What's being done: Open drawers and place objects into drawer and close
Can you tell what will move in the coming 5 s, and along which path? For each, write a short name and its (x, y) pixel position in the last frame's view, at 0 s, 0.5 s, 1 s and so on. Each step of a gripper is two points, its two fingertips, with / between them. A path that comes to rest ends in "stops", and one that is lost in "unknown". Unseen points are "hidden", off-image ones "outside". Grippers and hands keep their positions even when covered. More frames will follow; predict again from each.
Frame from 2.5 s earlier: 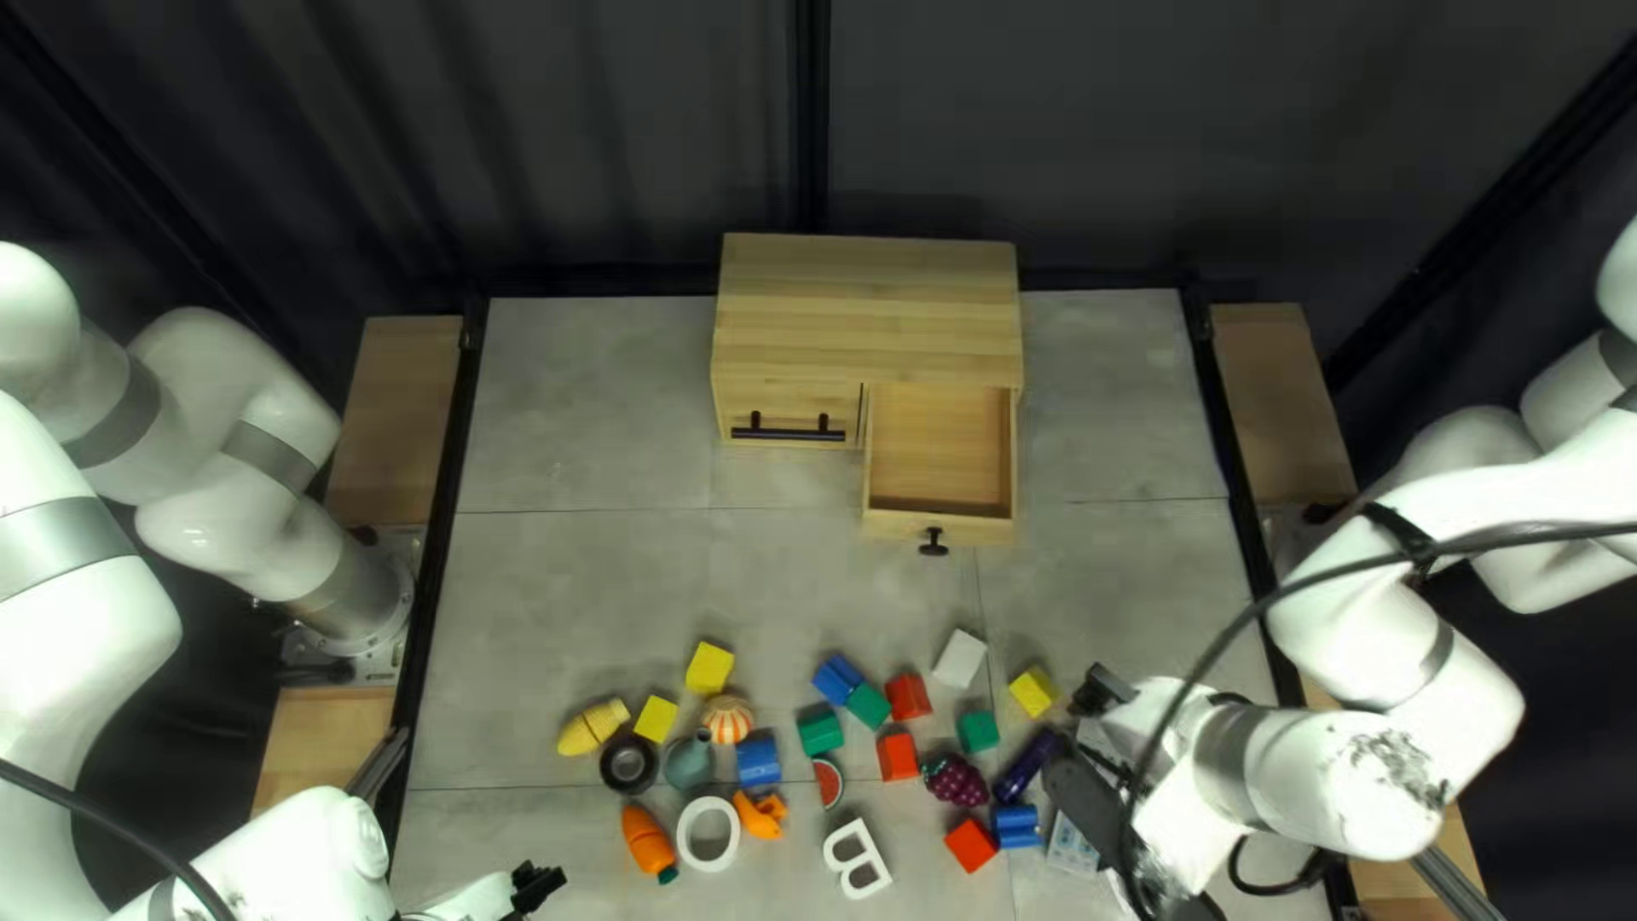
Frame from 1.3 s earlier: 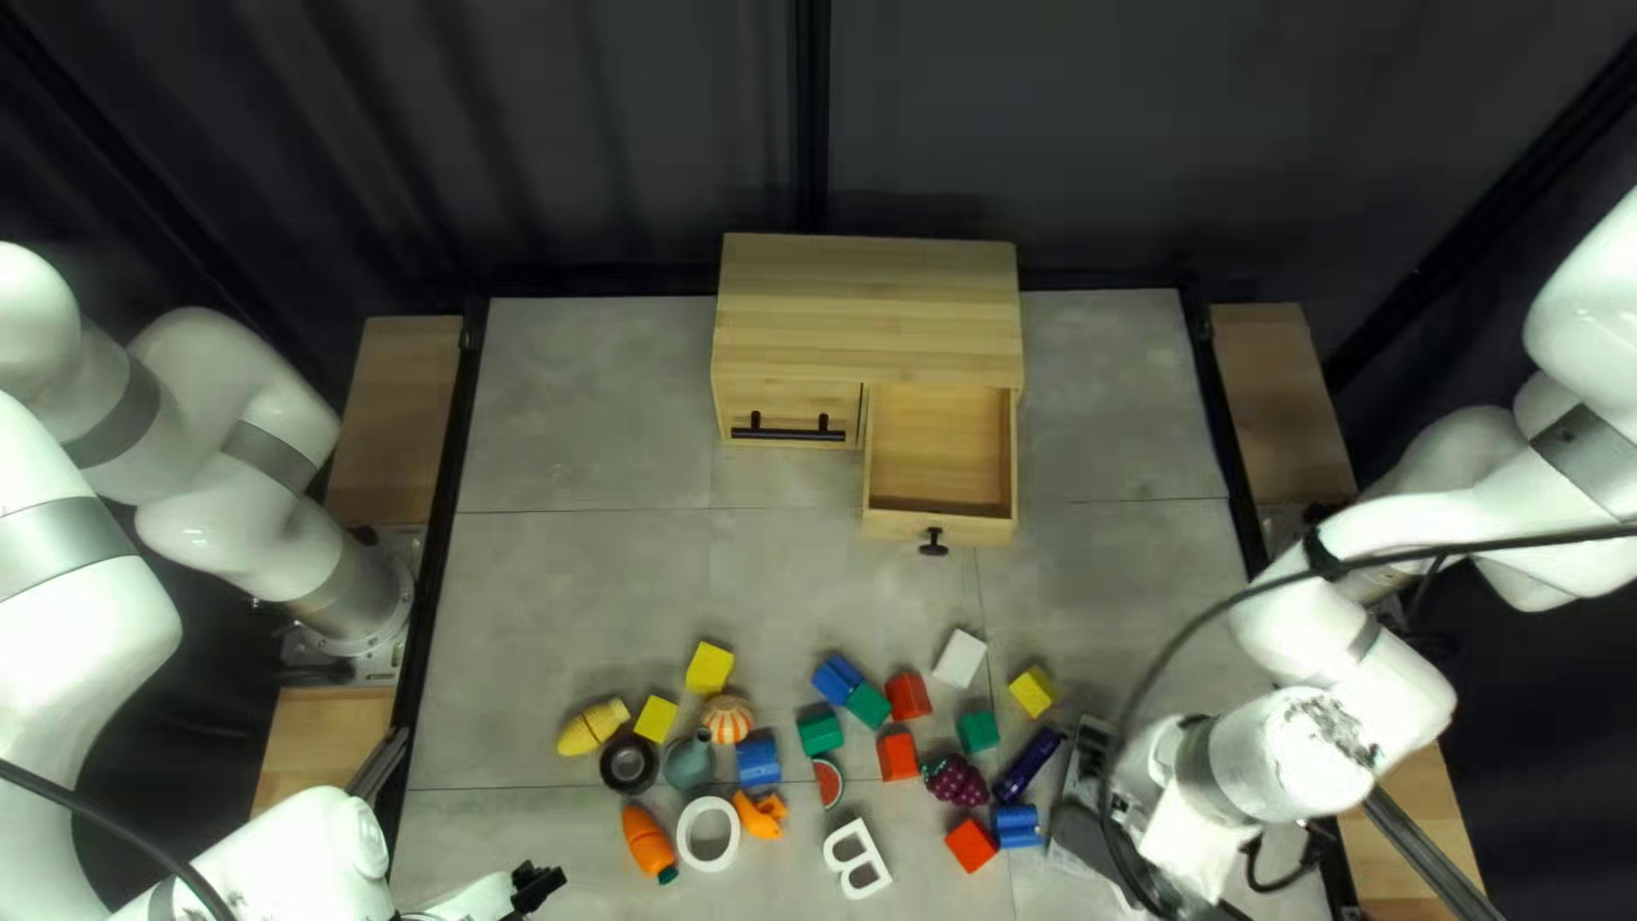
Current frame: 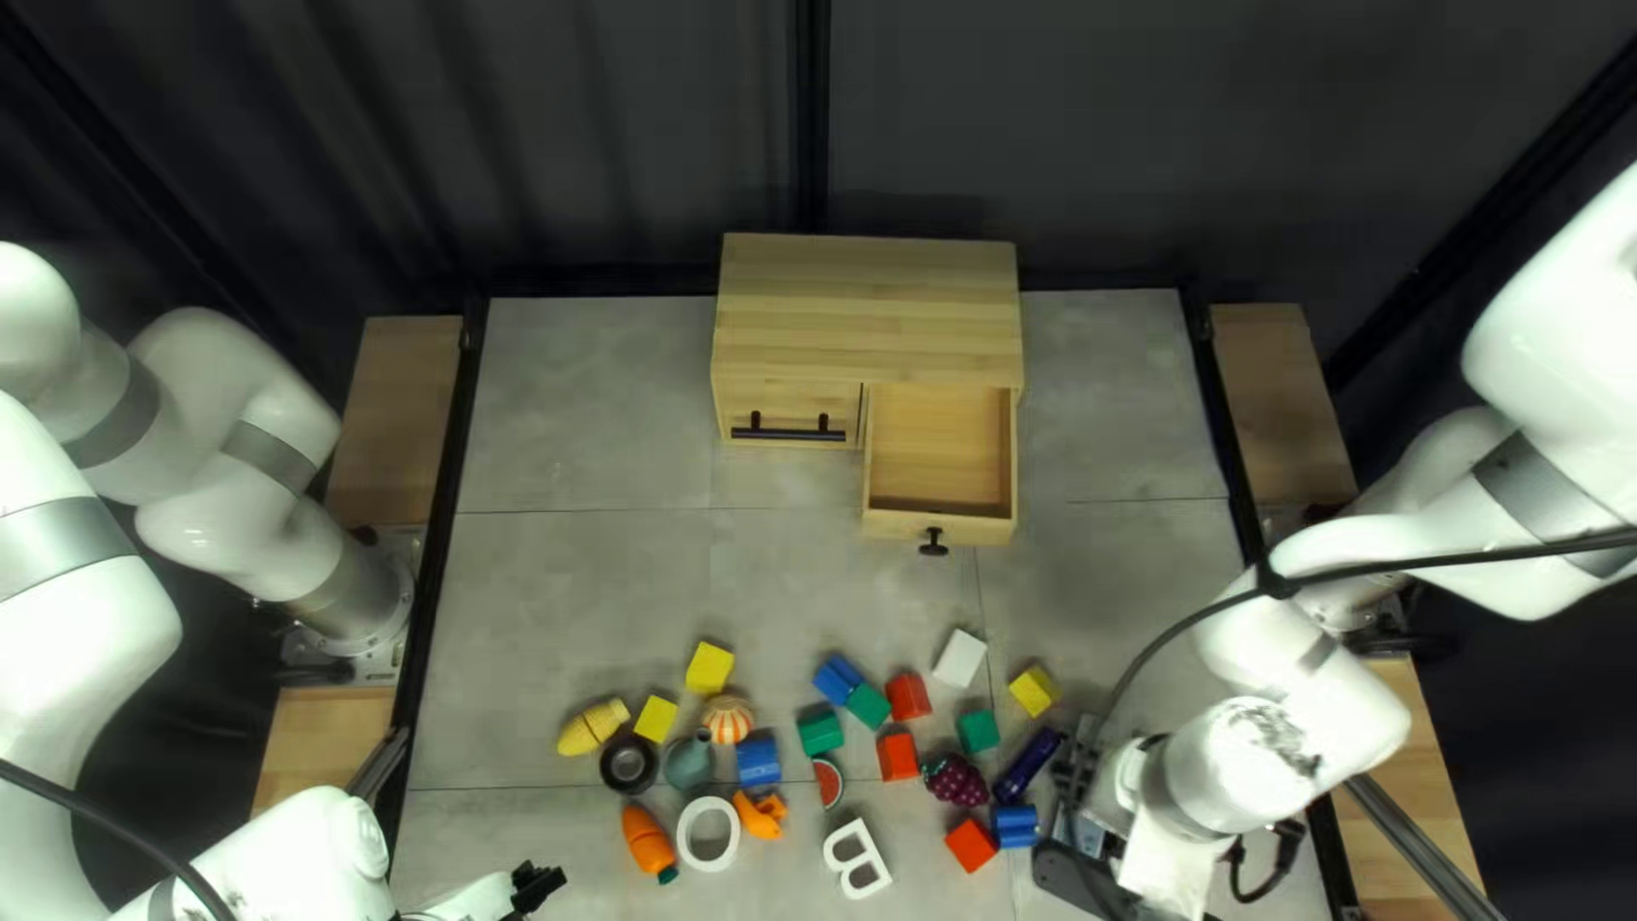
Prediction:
gray remote control: (1085, 798) (1085, 798) (1085, 798) (1085, 798) (1085, 798) (1086, 795) (1099, 779) hidden (972, 563) (958, 570) (941, 557)
right gripper: (1061, 760)/(1141, 806) (1047, 765)/(1131, 801) (1045, 770)/(1131, 801) (1046, 774)/(1126, 801) (1055, 779)/(1114, 799) (1063, 780)/(1109, 792) (1076, 762)/(1122, 777) (1057, 657)/(1098, 682) (998, 566)/(1038, 594) (941, 547)/(986, 567) (920, 537)/(969, 551)

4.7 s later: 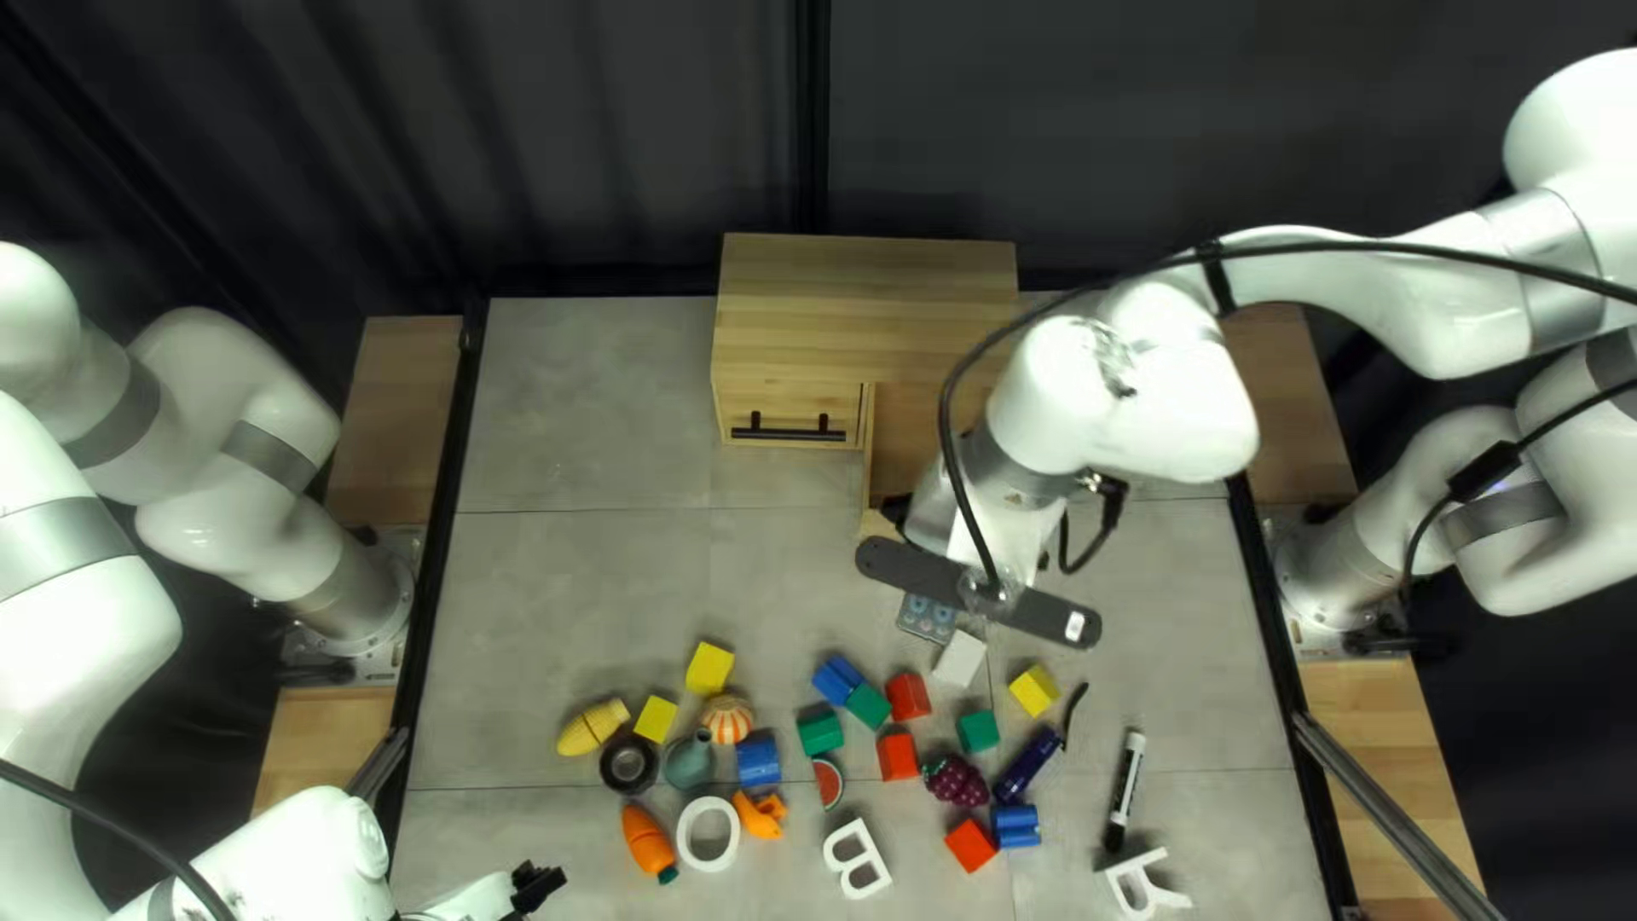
gray remote control: (946, 576) (936, 542) (926, 509) (923, 483) (923, 466) (921, 461) (921, 456) stops
right gripper: (926, 555)/(975, 570) (914, 523)/(964, 535) (903, 491)/(954, 500) (900, 466)/(952, 473) (899, 451)/(951, 456) (898, 446)/(949, 451) (898, 442)/(949, 446) (898, 438)/(949, 441) (896, 435)/(952, 437) (890, 434)/(960, 437) (884, 433)/(968, 437)

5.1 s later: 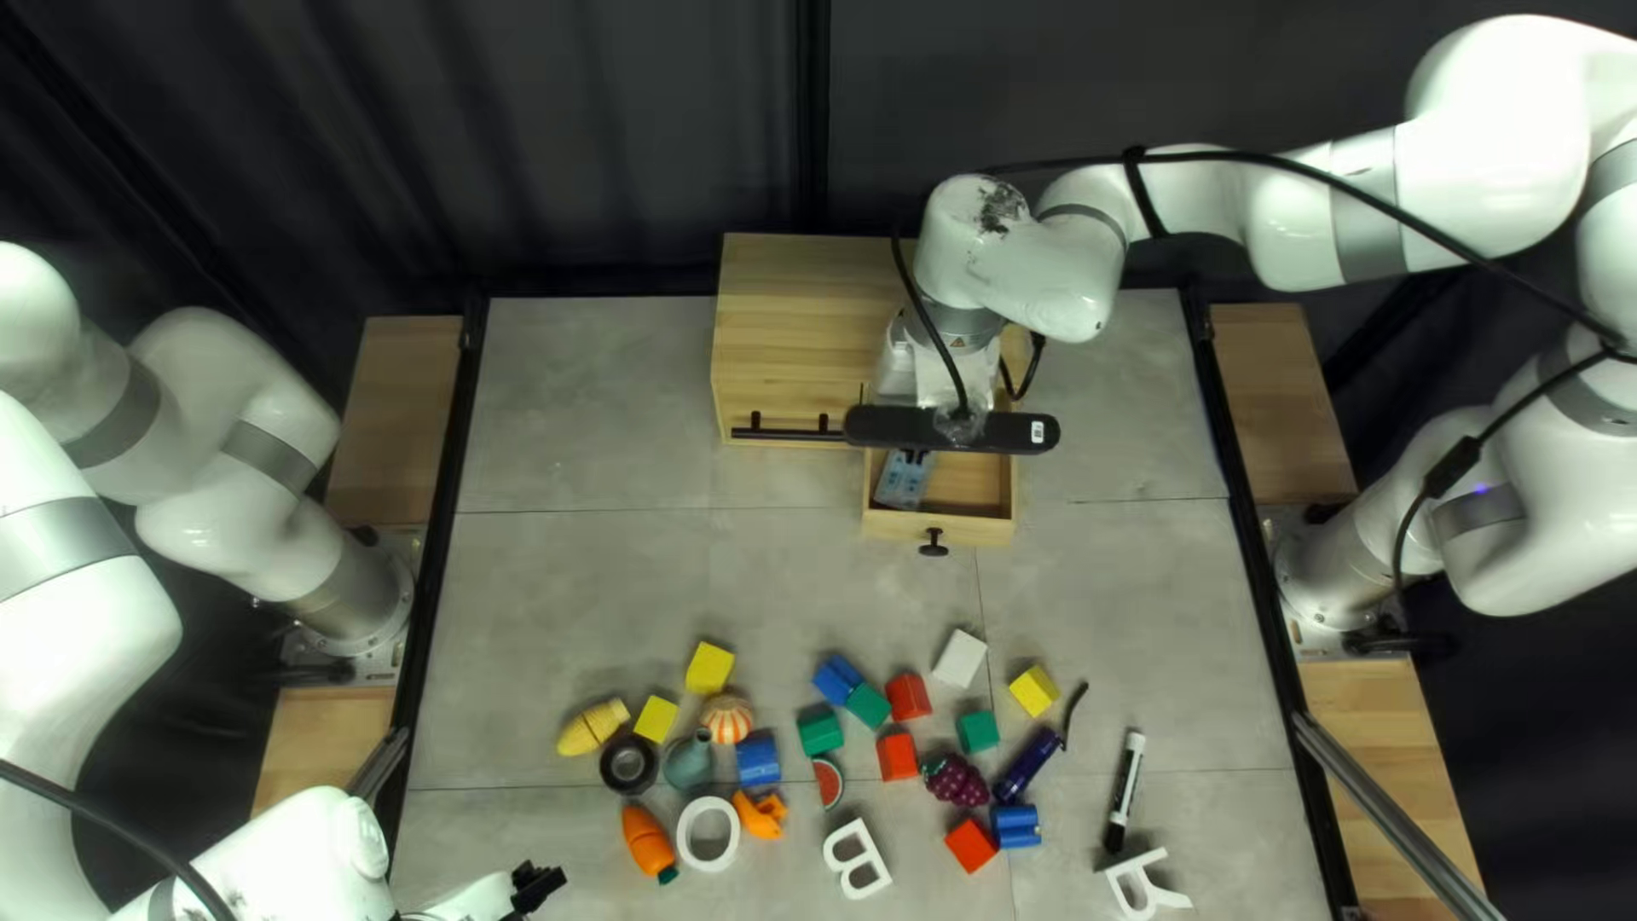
right gripper: (883, 432)/(969, 437) (929, 479)/(1019, 487) (974, 627)/(1061, 654) (1019, 730)/(1091, 781) (1015, 747)/(1077, 808) (1025, 772)/(1080, 838) (1064, 823)/(1114, 890) (1096, 868)/(1142, 919) (1104, 860)/(1153, 919) (1117, 867)/(1151, 911) (1115, 856)/(1150, 898)

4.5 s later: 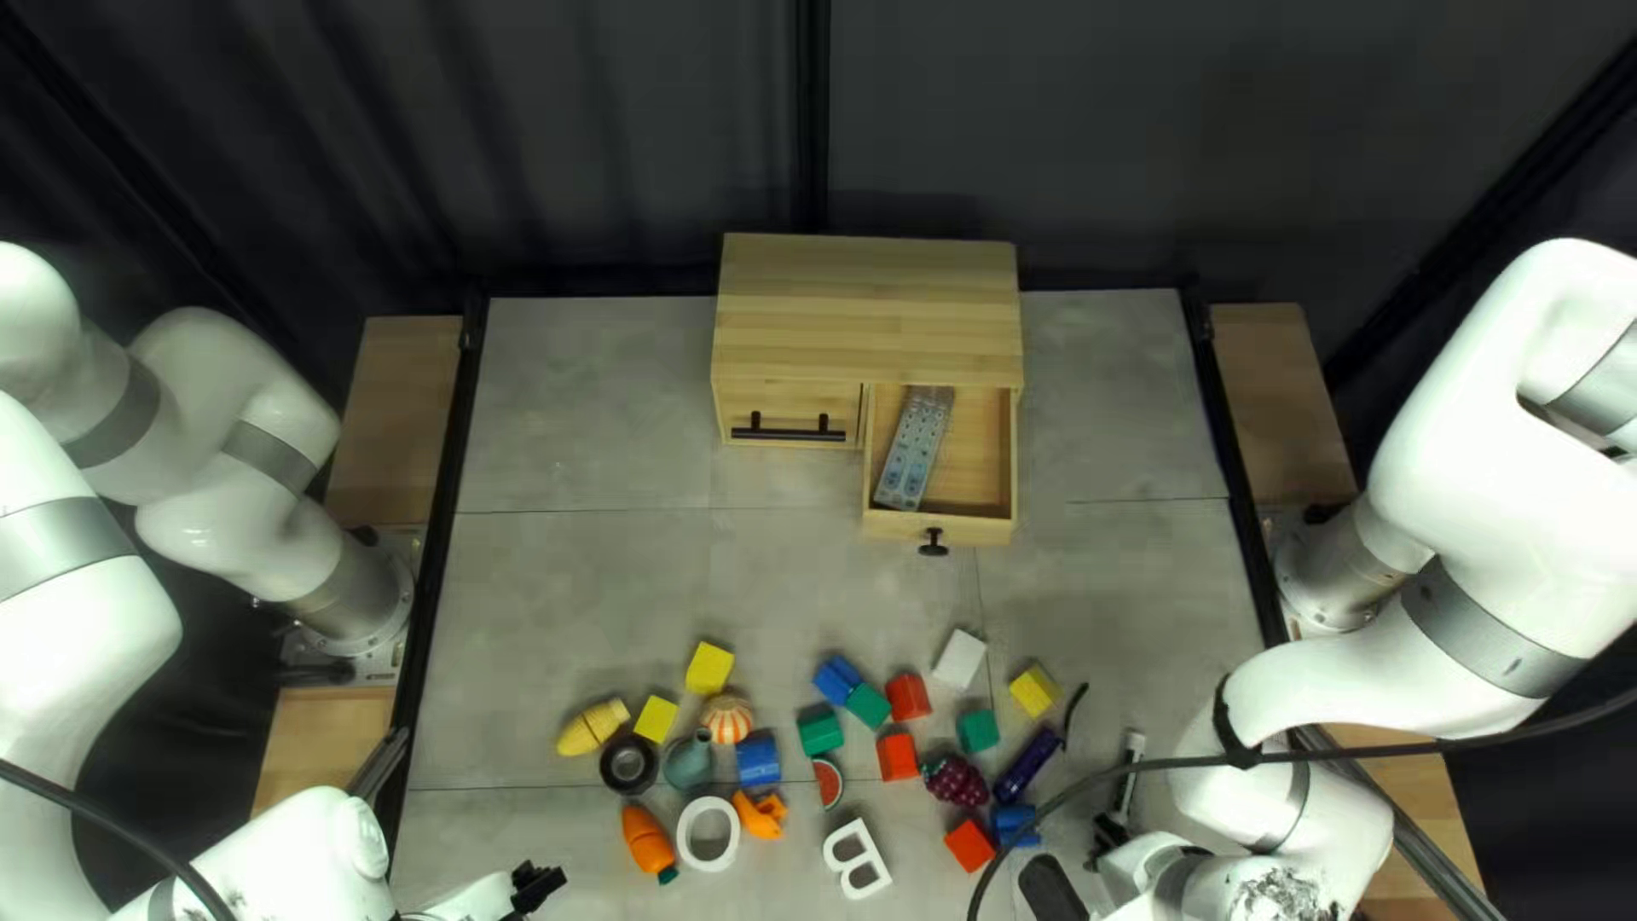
white letter A: (1143, 888) hidden hidden hidden hidden hidden hidden (963, 478) stops
right gripper: (1118, 867)/(1151, 911) (1115, 853)/(1150, 895) (1096, 776)/(1140, 807) (1048, 601)/(1099, 618) (997, 518)/(1048, 529) (972, 489)/(1023, 499) (955, 472)/(1006, 482) (942, 457)/(993, 467) stops

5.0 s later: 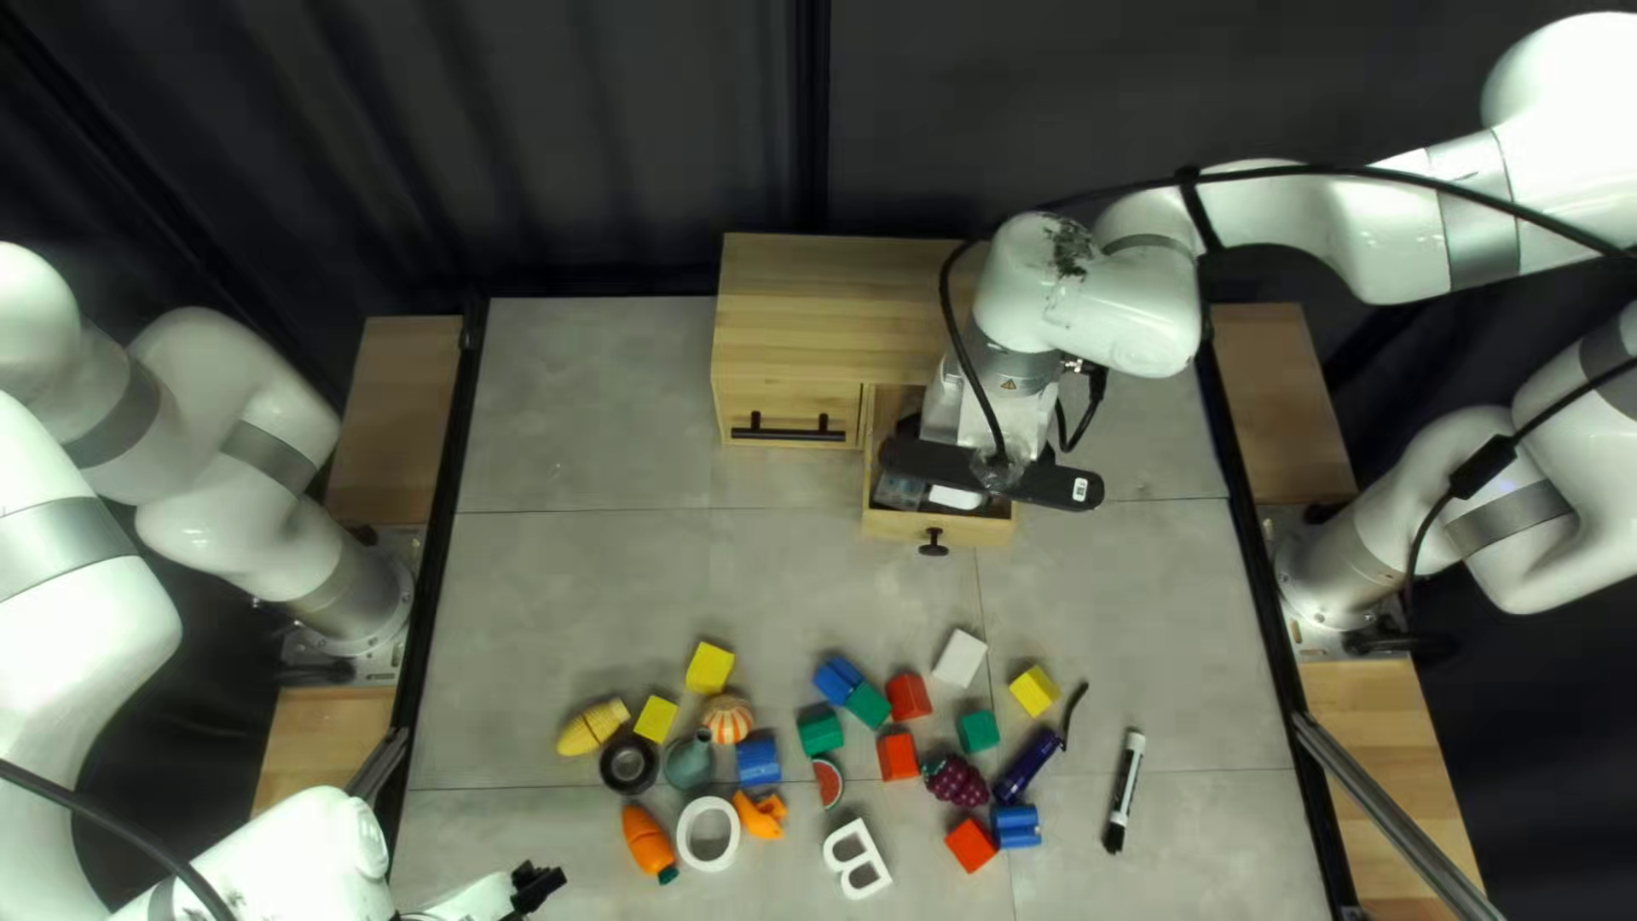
right gripper: (941, 453)/(992, 463) (939, 455)/(990, 466) (939, 455)/(990, 465) (939, 455)/(990, 463) (934, 455)/(985, 463) (931, 454)/(985, 462) (910, 445)/(986, 455) stops

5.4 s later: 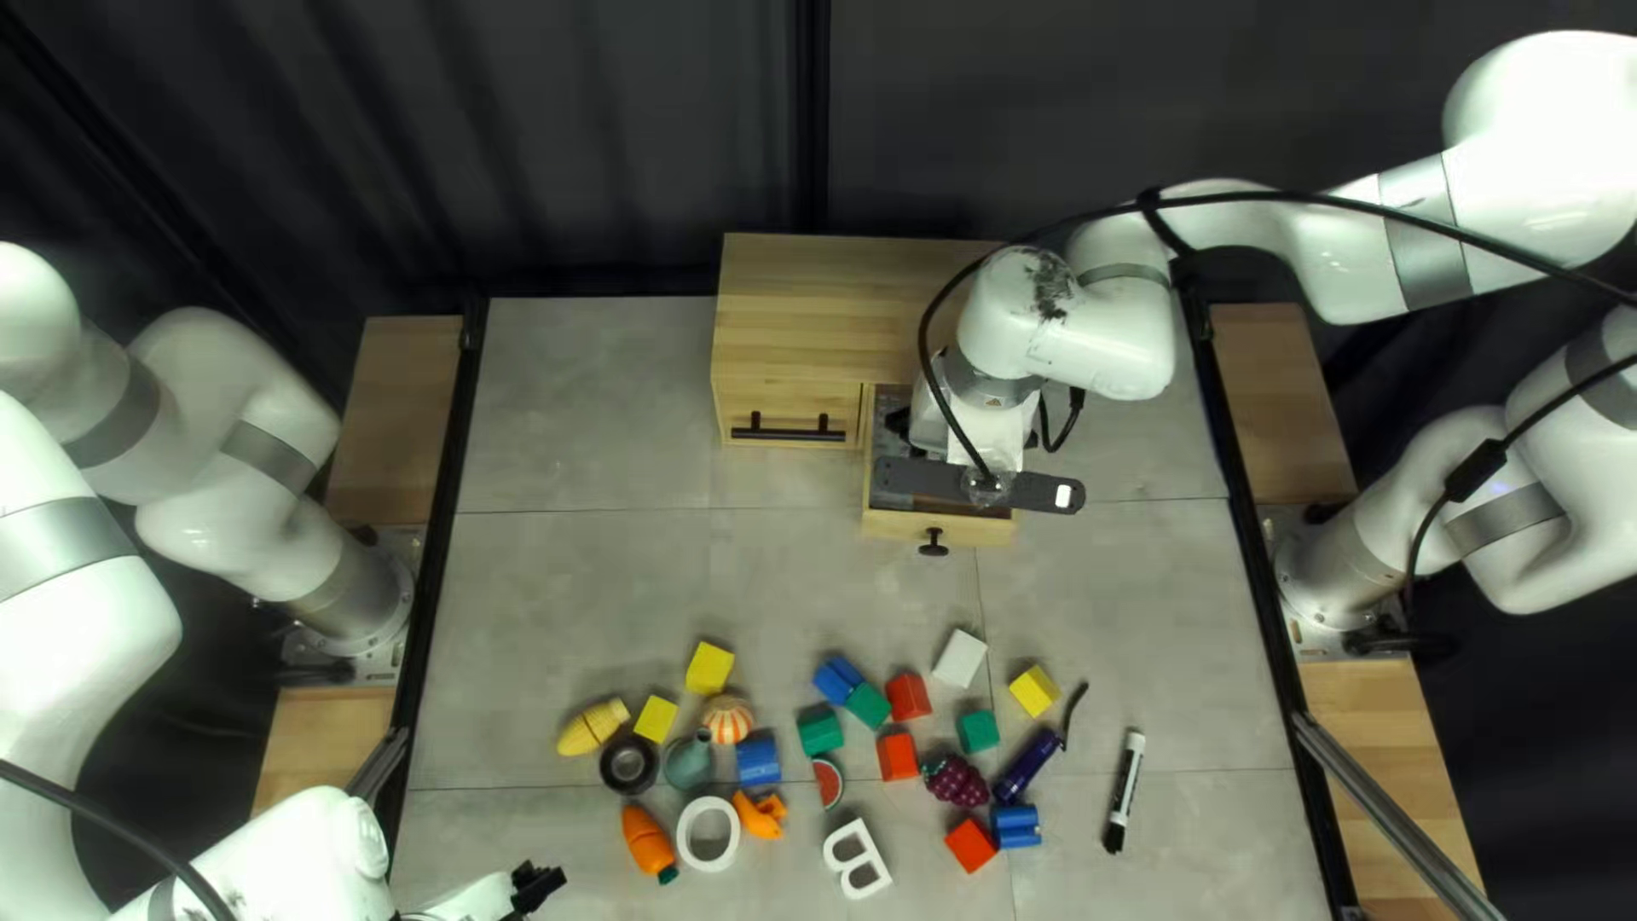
right gripper: (916, 448)/(995, 458) (908, 448)/(987, 455) (905, 445)/(987, 453) (918, 447)/(998, 455) (926, 435)/(1007, 442) (924, 425)/(1006, 431) (923, 430)/(1005, 435) (927, 431)/(1009, 436) (929, 428)/(1010, 431) stops

